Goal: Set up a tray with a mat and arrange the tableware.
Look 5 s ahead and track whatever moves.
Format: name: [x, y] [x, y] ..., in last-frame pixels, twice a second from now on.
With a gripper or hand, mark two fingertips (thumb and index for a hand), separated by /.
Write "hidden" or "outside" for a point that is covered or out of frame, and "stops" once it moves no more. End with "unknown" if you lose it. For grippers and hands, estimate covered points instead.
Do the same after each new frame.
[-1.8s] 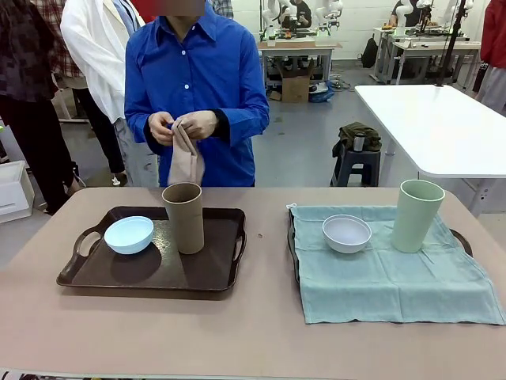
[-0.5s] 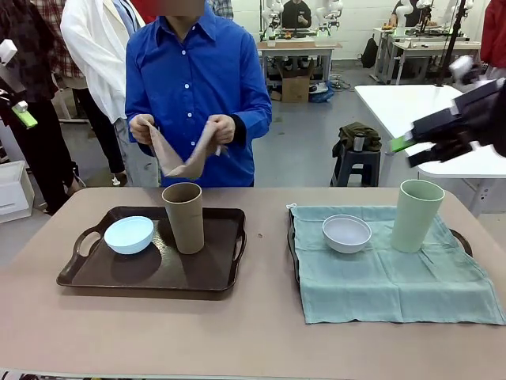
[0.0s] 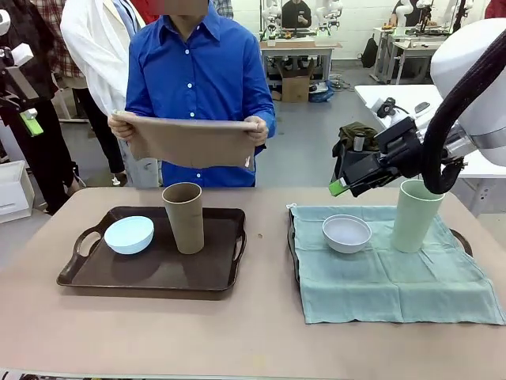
beige cloth mat: [191, 142] [182, 139] [184, 140] [187, 142] [188, 142] [182, 142] [177, 142] [175, 144] [179, 147] [183, 150] [184, 153]
hand on the left: [132, 116]/[130, 123] [118, 97]/[123, 104] [136, 100]/[140, 107] [154, 104]/[157, 110] [168, 105]/[170, 111] [166, 99]/[165, 106] [164, 94]/[160, 100] [163, 93]/[158, 99] [162, 98]/[160, 104] [161, 104]/[162, 110] [152, 108]/[152, 114]
hand on the right: [246, 120]/[247, 129] [242, 135]/[244, 142] [222, 118]/[222, 126] [202, 102]/[199, 109] [185, 89]/[180, 96] [178, 89]/[173, 95] [172, 89]/[166, 95] [172, 93]/[167, 98] [184, 101]/[178, 106] [196, 109]/[190, 115] outside
robot's left gripper: [36, 135]/outside [34, 134]/outside [81, 147]/[49, 159] [95, 193]/[64, 192] [105, 207]/[72, 204] [104, 207]/[72, 205] [104, 213]/[72, 208] [108, 227]/[77, 221] [114, 229]/[84, 224] [120, 226]/[90, 221] [125, 231]/[95, 227]
robot's right gripper: [352, 193]/[331, 191] [356, 188]/[335, 185] [317, 180]/[306, 195] [260, 189]/[258, 209] [230, 194]/[227, 209] [229, 193]/[227, 208] [226, 203]/[227, 222] [213, 205]/[212, 225] [203, 207]/[202, 227] [194, 209]/[192, 229] [185, 212]/[184, 232]

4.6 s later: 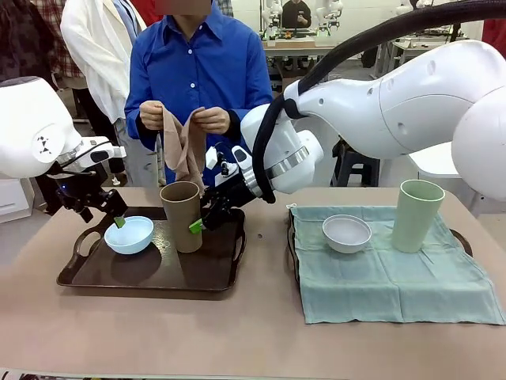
light blue bowl: [129, 235] [129, 235] [129, 235] [129, 235] [125, 219] [107, 174] [95, 148] stops
tall brown cup: [183, 215] [183, 216] [183, 216] [183, 216] [173, 193] [151, 155] [140, 137] stops
beige cloth mat: [184, 150] [183, 153] [183, 156] [182, 158] [179, 147] [171, 161] [159, 186] [147, 215] [144, 243] [148, 267] [148, 264]
hand on the left: [161, 105]/[163, 111] [150, 109]/[149, 115] [139, 113]/[136, 119] [128, 117]/[123, 123] [113, 94]/[117, 103] [83, 120]/[88, 129] [56, 161]/[54, 170] [39, 206]/[31, 214] [50, 226]/[40, 233] [80, 221]/[66, 230] [117, 203]/[105, 202]
hand on the right: [198, 111]/[192, 116] outside outside outside outside [241, 150]/[232, 159] [240, 165]/[230, 175] [235, 206]/[228, 216] [234, 222]/[236, 233] [239, 215]/[249, 229] [239, 205]/[245, 208]
robot's left gripper: [121, 226]/[91, 221] [126, 232]/[97, 228] [118, 237]/[110, 237] [115, 235]/[113, 235] [111, 226]/[110, 226] [88, 172]/[87, 172] [75, 149]/[73, 149] stops
robot's right gripper: [192, 210]/[190, 230] [184, 212]/[183, 232] [179, 224]/[179, 230] [179, 226]/[179, 228] [175, 209]/[175, 219] [150, 153]/[150, 175] [144, 139]/[144, 162] stops

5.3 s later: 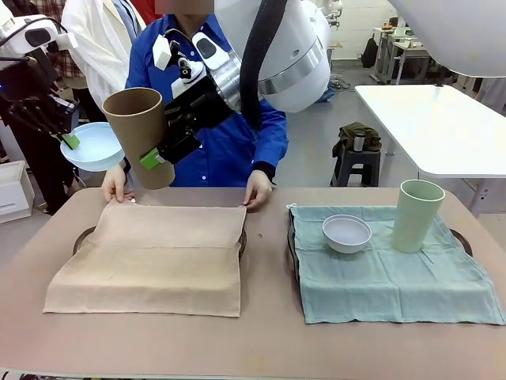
light blue bowl: [93, 146] [93, 146] [100, 162] [112, 199] [116, 207] [122, 219] [128, 227] [131, 236] stops
tall brown cup: [140, 137] [140, 137] [158, 148] [184, 183] [188, 194] [191, 204] [191, 218] stops
hand on the left: [120, 201]/[108, 201] outside outside [156, 185]/[149, 191] [163, 185]/[157, 191] outside [194, 186]/[188, 192] [190, 185]/[184, 192] stops
hand on the right: [245, 203]/[247, 208] [258, 190]/[265, 196] [265, 188]/[271, 194] [262, 188]/[267, 195] outside outside outside outside outside outside outside
robot's left gripper: [74, 146]/[72, 146] [74, 146]/[72, 146] [80, 158]/[78, 158] [95, 199]/[94, 199] [99, 209]/[98, 209] [104, 218]/[102, 218] [111, 226]/[110, 226] [126, 232]/[104, 231] [125, 237]/[107, 236] [119, 227]/[89, 223] [106, 211]/[74, 204]
robot's right gripper: [143, 140]/[143, 163] [143, 140]/[143, 163] [155, 148]/[156, 172] [182, 185]/[186, 207] [185, 197]/[189, 219] [188, 203]/[191, 224] [187, 217]/[191, 238] [190, 220]/[194, 242] [194, 216]/[198, 240] [211, 215]/[210, 236] [245, 208]/[235, 223]

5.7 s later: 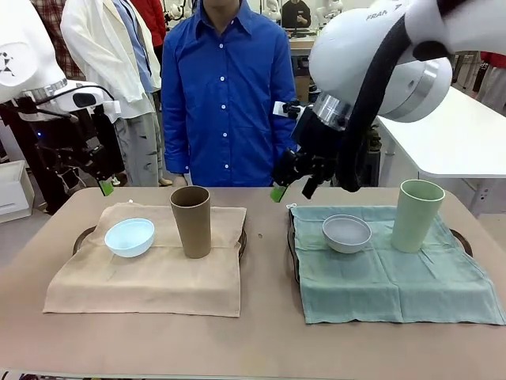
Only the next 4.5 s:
hand on the left: [187, 185]/[181, 192] [187, 185]/[181, 192] [187, 185]/[181, 192] [187, 185]/[181, 192] [187, 185]/[181, 192] [187, 185]/[182, 192] [189, 186]/[183, 193] [193, 186]/[187, 194] [197, 187]/[192, 194] [202, 188]/[196, 195]
robot's left gripper: [108, 193]/[75, 186] [114, 183]/[80, 180] [113, 183]/[79, 180] [113, 183]/[79, 180] [115, 178]/[82, 180] [76, 156]/[48, 172] [34, 139]/[22, 168] [23, 137]/[13, 168] [23, 136]/[14, 169] outside
robot's right gripper: [307, 196]/[276, 199] [344, 184]/[305, 192] [331, 189]/[294, 195] [331, 189]/[294, 195] [402, 170]/[359, 179] [470, 161]/[426, 146] outside/[497, 128] outside outside outside

